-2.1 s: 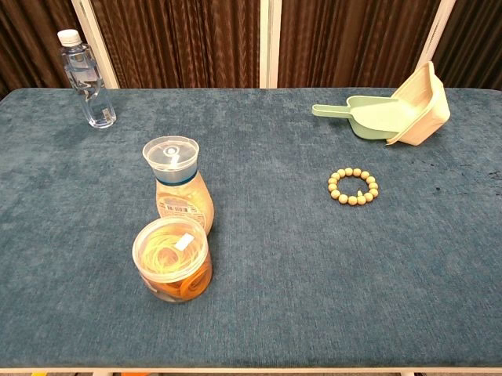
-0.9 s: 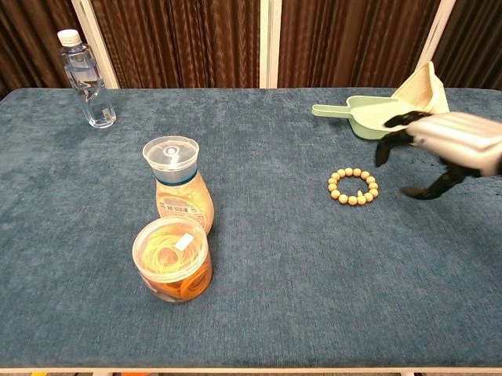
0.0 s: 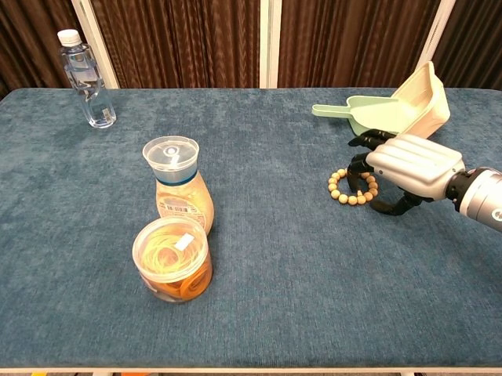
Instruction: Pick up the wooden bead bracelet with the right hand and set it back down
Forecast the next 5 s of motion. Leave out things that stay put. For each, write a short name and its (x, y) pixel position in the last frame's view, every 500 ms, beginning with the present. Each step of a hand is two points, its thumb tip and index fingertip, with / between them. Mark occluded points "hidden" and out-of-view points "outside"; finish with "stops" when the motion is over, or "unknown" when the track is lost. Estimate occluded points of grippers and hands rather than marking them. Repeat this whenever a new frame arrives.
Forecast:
wooden bead bracelet: (353, 186) (361, 184) (376, 176) (400, 149) (407, 158) (404, 147) (403, 116) (392, 101) (391, 104) (389, 112) (390, 115)
black and silver right robot hand: (373, 204)/(355, 190) (378, 189)/(368, 180) (387, 159)/(377, 150) (423, 124)/(412, 126) (444, 103)/(417, 137) (455, 64)/(422, 128) (465, 33)/(410, 96) (467, 24)/(383, 73) (429, 44)/(392, 86) (414, 73)/(385, 99) (412, 85)/(387, 104)

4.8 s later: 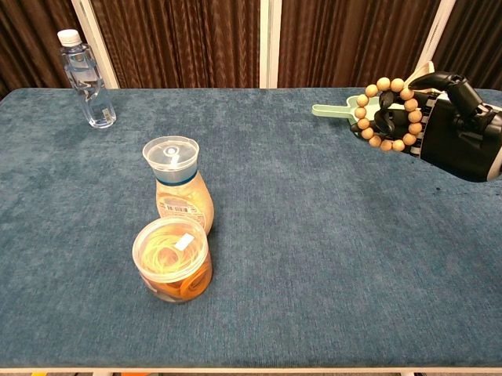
wooden bead bracelet: (388, 114) (392, 115) (388, 114) (389, 119) (406, 116) (410, 119) (411, 119) (408, 114) (396, 110) (409, 110) (417, 107)
black and silver right robot hand: (410, 85)/(384, 103) (415, 86)/(390, 104) (426, 82)/(385, 98) (450, 53)/(395, 102) (436, 75)/(420, 104) (436, 76)/(425, 109) (434, 81)/(424, 109) (433, 82)/(421, 107) (424, 92)/(405, 96) (450, 62)/(422, 97) (452, 58)/(436, 97)

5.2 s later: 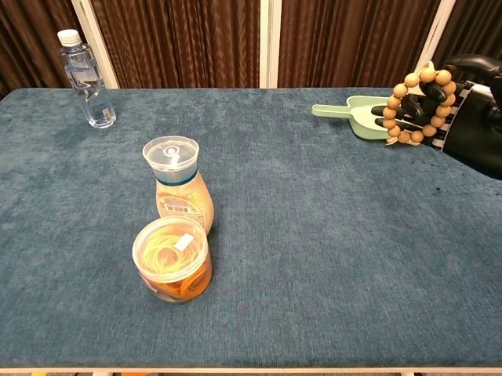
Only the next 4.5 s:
wooden bead bracelet: (419, 106) (412, 100) (414, 98) (419, 100) (416, 105) (416, 106) (416, 83) (406, 124) (378, 188) (379, 190)
black and silver right robot hand: (447, 63)/(441, 96) (442, 70)/(427, 91) (443, 75)/(423, 88) (447, 83)/(421, 85) (450, 89)/(424, 88) (452, 89)/(419, 88) (471, 55)/(411, 59) (455, 92)/(402, 100) (407, 157)/(387, 159) outside

